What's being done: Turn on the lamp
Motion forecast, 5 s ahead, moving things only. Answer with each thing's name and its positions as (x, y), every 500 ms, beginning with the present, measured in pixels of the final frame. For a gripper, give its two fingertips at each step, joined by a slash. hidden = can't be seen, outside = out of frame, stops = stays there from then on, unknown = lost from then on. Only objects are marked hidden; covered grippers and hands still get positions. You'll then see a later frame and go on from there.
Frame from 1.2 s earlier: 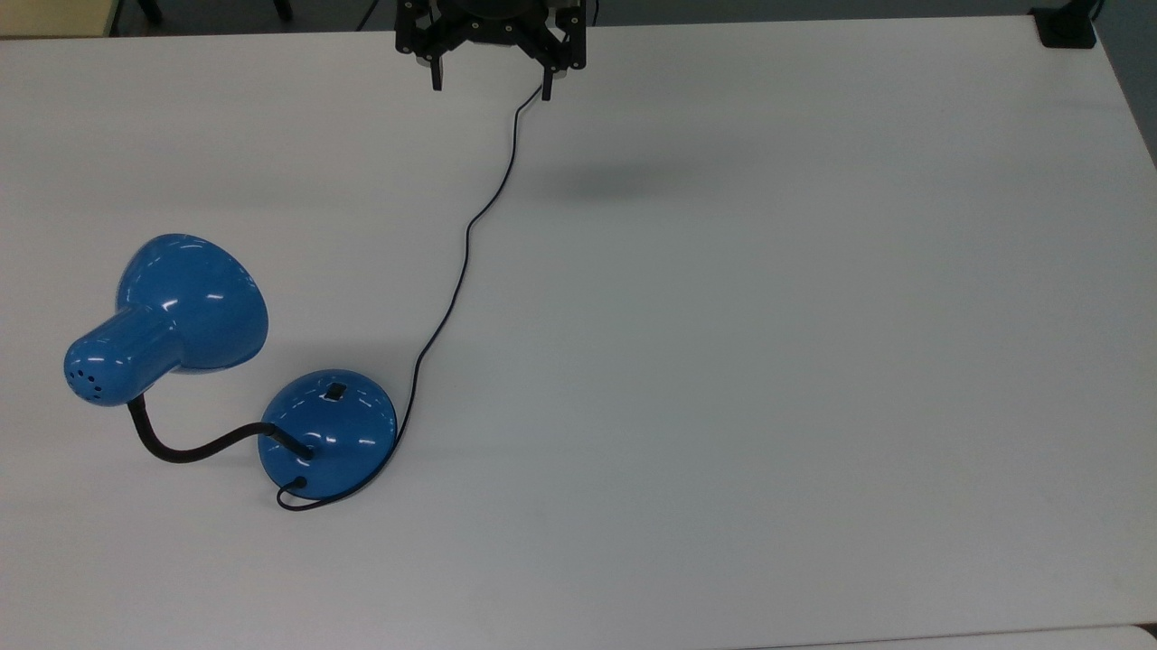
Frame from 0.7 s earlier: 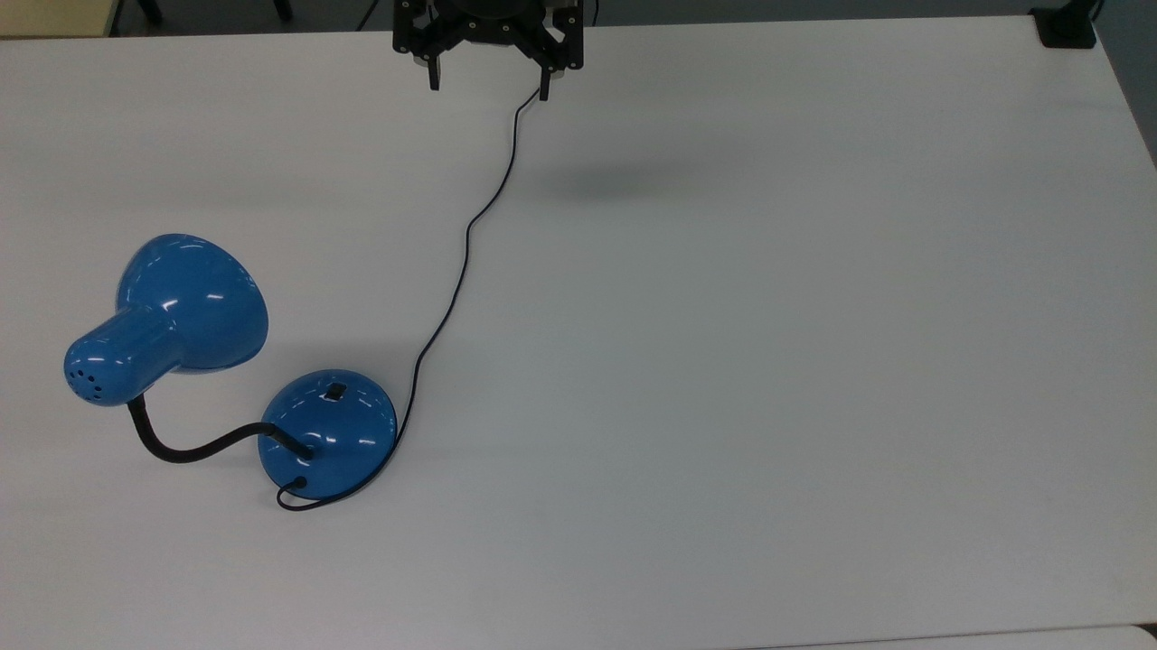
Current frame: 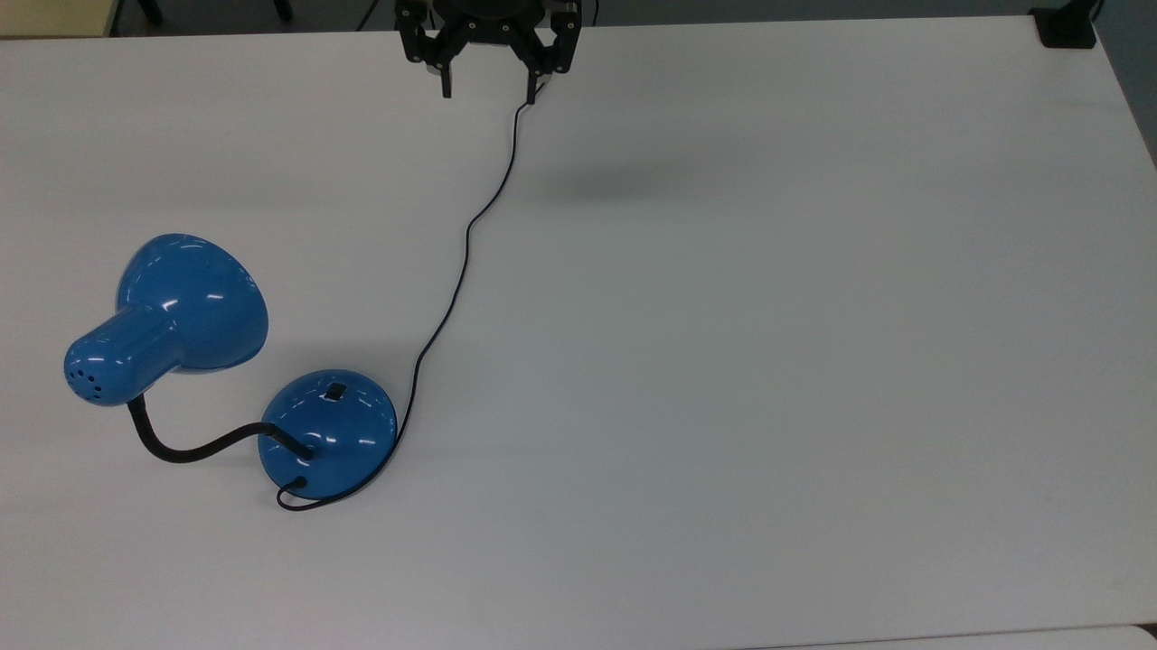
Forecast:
gripper: (448, 88)/(526, 93) (480, 96)/(482, 97) (453, 130)/(454, 130) (393, 210)/(394, 210) (360, 318)/(361, 319) (356, 371)/(356, 371) (351, 398)/(352, 398) (335, 400)/(336, 401) stops

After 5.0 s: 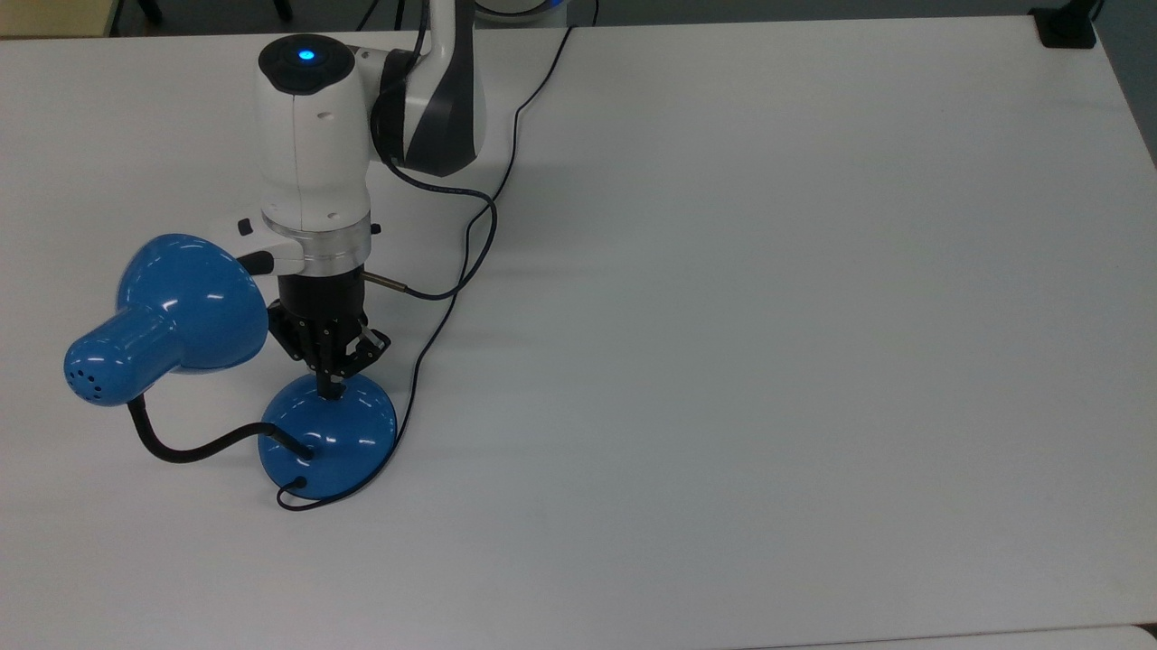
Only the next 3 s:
gripper: (330, 393)/(331, 394) (329, 394)/(330, 394) (327, 395)/(328, 395) (318, 395)/(319, 395) (317, 397)/(318, 397) (392, 318)/(393, 318) (457, 191)/(468, 192)

